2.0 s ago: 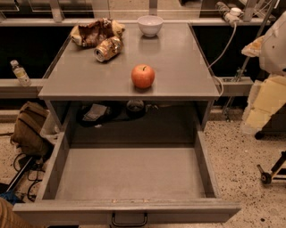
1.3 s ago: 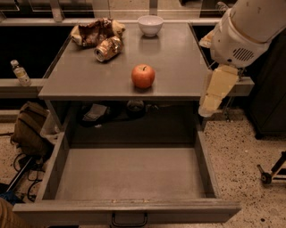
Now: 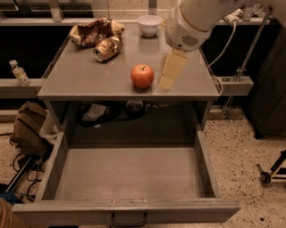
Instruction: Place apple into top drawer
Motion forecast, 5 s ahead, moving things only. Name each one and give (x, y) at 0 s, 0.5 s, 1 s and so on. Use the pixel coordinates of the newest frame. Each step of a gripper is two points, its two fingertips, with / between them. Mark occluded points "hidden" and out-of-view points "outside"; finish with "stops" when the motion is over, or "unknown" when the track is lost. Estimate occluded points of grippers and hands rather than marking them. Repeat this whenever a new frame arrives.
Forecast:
red apple: (143, 76) (143, 76) (143, 76) (143, 76) (143, 76) (142, 75) (140, 73) (139, 73) (138, 73) (137, 74) (139, 87)
robot gripper with yellow fingers: (163, 91)/(161, 24) (150, 86)/(148, 21) (145, 89)/(143, 33) (144, 93)/(142, 46) (143, 95)/(142, 52) (139, 96)/(137, 57) (135, 94)/(132, 64) (134, 91)/(132, 65) (133, 88)/(132, 65) (132, 87)/(131, 66) (134, 102)/(133, 78)

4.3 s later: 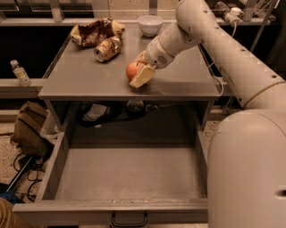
red apple: (138, 73) (137, 81) (136, 87) (136, 90) (141, 100) (146, 122) (148, 130) (138, 133) (127, 136) (126, 141) (125, 154)
robot gripper with yellow fingers: (133, 85)/(132, 65) (133, 95)/(132, 73) (132, 102)/(131, 78) (132, 106)/(130, 81) (136, 118)/(135, 89) (141, 139)/(140, 111) (142, 147)/(142, 118) (133, 149)/(132, 121) (124, 151)/(122, 123) (122, 156)/(120, 129) (121, 168)/(120, 142)

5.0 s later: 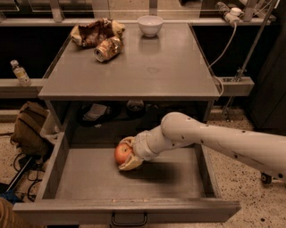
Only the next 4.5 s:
red apple: (125, 154) (125, 154) (125, 154) (125, 154) (125, 155) (125, 155) (125, 155) (125, 160) stops
grey drawer with black handle: (130, 168) (130, 168) (130, 168) (130, 168) (130, 168) (130, 168) (130, 168) (130, 174) stops
robot gripper with yellow fingers: (121, 168)/(120, 142) (121, 169)/(120, 142) (121, 169)/(120, 142) (121, 170)/(119, 142) (124, 181)/(121, 139) (128, 184)/(126, 134) (126, 195)/(130, 135) (127, 204)/(131, 136) (144, 192)/(152, 124) (155, 184)/(165, 115)

